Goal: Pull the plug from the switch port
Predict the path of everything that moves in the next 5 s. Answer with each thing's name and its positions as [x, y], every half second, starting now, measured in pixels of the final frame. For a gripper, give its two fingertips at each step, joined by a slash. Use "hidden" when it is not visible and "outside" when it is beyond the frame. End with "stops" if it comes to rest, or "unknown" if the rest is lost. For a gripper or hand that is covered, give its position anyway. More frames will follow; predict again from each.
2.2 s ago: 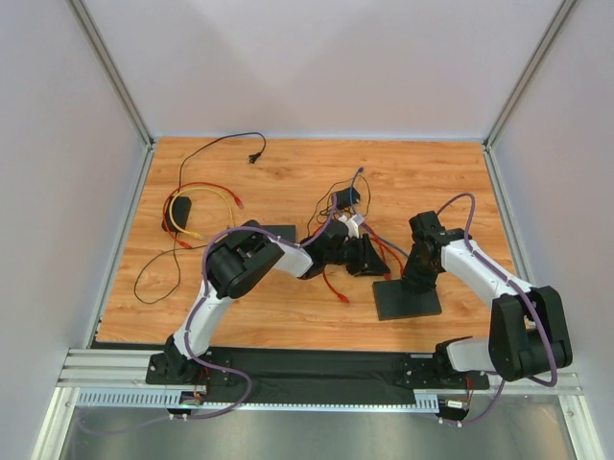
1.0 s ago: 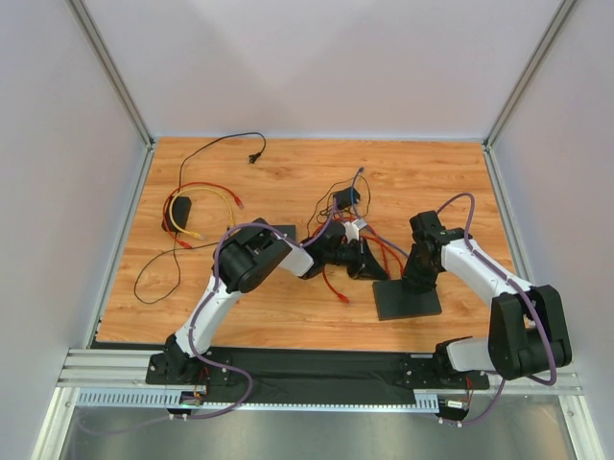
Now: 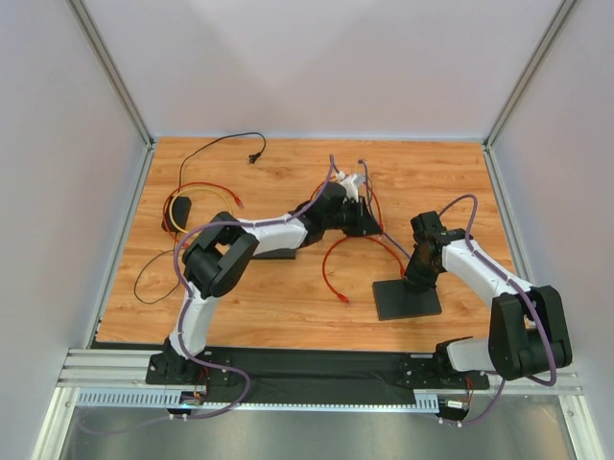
red ethernet cable: [346, 199] [313, 189] [305, 186] stops
robot's left gripper: [379, 230]/[380, 230] [340, 202]/[342, 201] [323, 217]/[332, 217] [380, 252]/[385, 252] [403, 267]/[407, 267] [396, 272]/[402, 271] [398, 275]/[404, 274] [402, 276]/[406, 275] [403, 276]/[405, 275] [402, 273]/[404, 273] [391, 254]/[391, 254]
robot's right gripper: [407, 289]/[411, 291] [405, 288]/[410, 290] [406, 288]/[411, 290] [420, 289]/[425, 292] stops

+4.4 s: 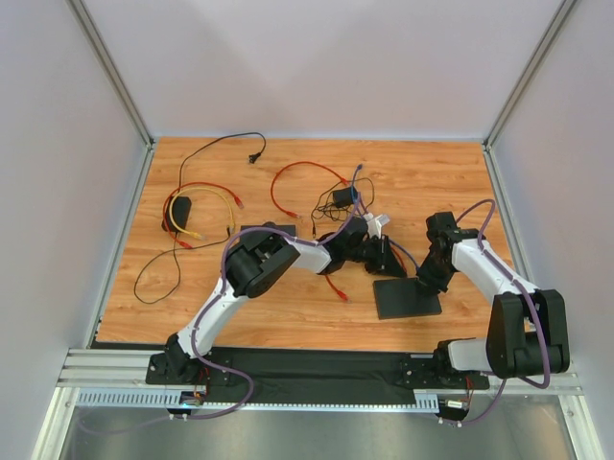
red ethernet cable: [360, 262] [360, 261] [360, 261] [360, 261] [361, 258] [362, 255] [352, 241] [333, 218] [313, 196] [307, 188] [307, 189]
robot's left gripper: [402, 273]/[404, 273] [393, 257]/[393, 257] [392, 264]/[396, 264] [402, 274]/[406, 273] [405, 275]/[407, 274] [404, 271]/[405, 270] [396, 260]/[397, 259] [370, 201]/[371, 201] [341, 189]/[347, 188] [337, 211]/[344, 210] [396, 251]/[402, 251]

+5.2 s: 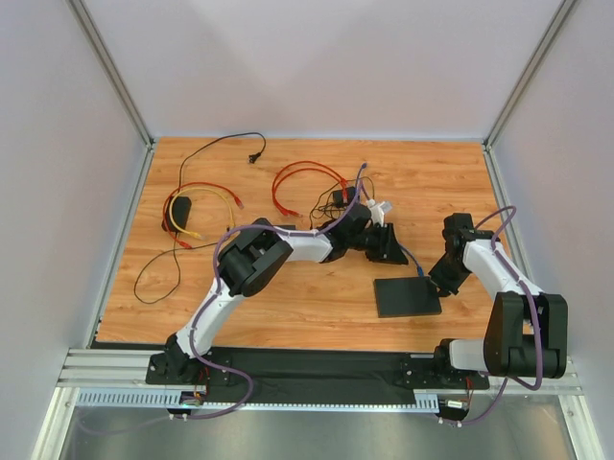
blue ethernet cable: [381, 222] [381, 222] [381, 222] [381, 222] [382, 222] [389, 216] [387, 208] [388, 198] [367, 177] [331, 155] [321, 164]
robot's left gripper: [402, 262]/[408, 262] [410, 272]/[418, 272] [415, 273]/[422, 272] [417, 273]/[423, 272] [420, 274]/[422, 273] [419, 271]/[420, 271] [409, 257]/[409, 257] [403, 248]/[404, 248] [368, 208]/[368, 209] [307, 201]/[308, 201] [291, 217]/[296, 214]

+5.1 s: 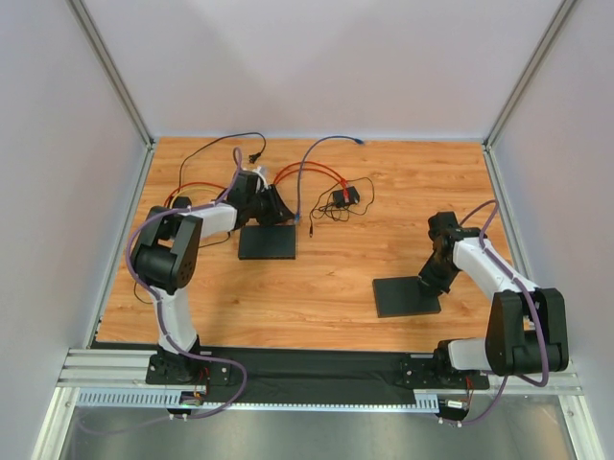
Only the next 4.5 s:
black network switch: [407, 296] [407, 296] [406, 295] [404, 279] [400, 269] [399, 267] [399, 267] [397, 265] stops
robot's left gripper: [287, 219]/[293, 216] [338, 207]/[339, 207] [384, 253]/[384, 253] [378, 276]/[378, 276] [383, 293]/[384, 293] [371, 226]/[371, 226] [371, 239]/[371, 239] [369, 255]/[369, 255] [346, 260]/[346, 260] [289, 254]/[302, 257]
robot's right gripper: [424, 292]/[428, 295] [440, 307]/[441, 307] [432, 320]/[432, 320] [422, 296]/[422, 296] [427, 256]/[427, 257] [436, 293]/[436, 293] [429, 291]/[429, 291] [430, 271]/[430, 271] [435, 253]/[435, 253] [380, 258]/[408, 262]

